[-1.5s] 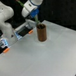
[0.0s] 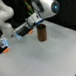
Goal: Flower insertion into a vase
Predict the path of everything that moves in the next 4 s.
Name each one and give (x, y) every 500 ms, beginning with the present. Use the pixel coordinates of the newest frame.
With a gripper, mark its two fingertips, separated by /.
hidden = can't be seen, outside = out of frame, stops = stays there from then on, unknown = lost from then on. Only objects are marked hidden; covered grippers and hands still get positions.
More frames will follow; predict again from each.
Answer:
red tulip with green stem: (33, 14) (34, 16) (36, 17) (37, 19) (37, 21) (37, 23) (36, 23) (35, 24) (35, 24)
gripper: (34, 16)/(34, 16) (36, 19)/(37, 19) (38, 21)/(38, 21) (37, 22)/(40, 20) (36, 22)/(42, 17) (38, 22)/(46, 18) (42, 21)/(49, 18) (43, 23)/(51, 20) (42, 30)/(50, 25)

